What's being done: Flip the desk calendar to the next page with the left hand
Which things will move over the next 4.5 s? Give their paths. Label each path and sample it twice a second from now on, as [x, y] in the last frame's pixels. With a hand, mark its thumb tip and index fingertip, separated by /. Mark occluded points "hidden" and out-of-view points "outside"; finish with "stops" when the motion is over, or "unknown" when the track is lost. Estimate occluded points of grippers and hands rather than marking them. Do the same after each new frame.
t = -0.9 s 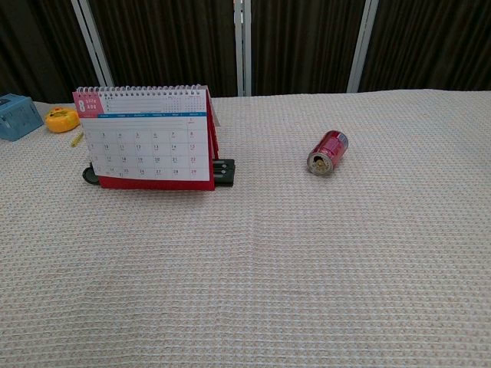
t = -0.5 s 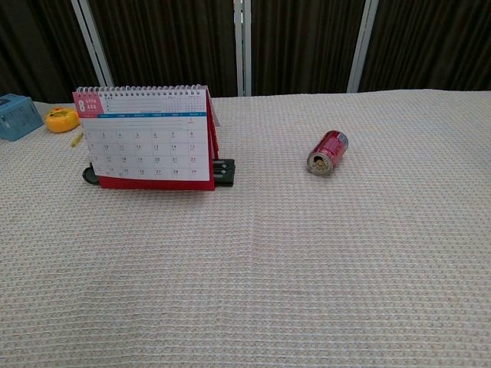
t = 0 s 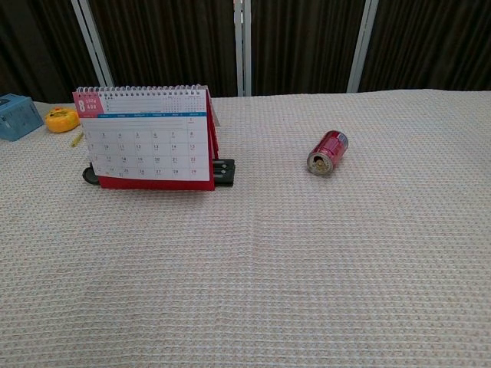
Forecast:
white desk calendar page: [146, 136] [146, 136] [146, 136] [145, 136] [144, 131] [140, 108] [146, 71] [134, 45] [141, 44] [151, 96]
left robot hand: outside outside [7, 206]/[33, 155] [39, 216]/[81, 165] [61, 214]/[104, 165] [76, 197]/[119, 154] [84, 165]/[121, 147] [98, 95]/[130, 62] [104, 119]/[138, 50] [105, 148]/[143, 82]

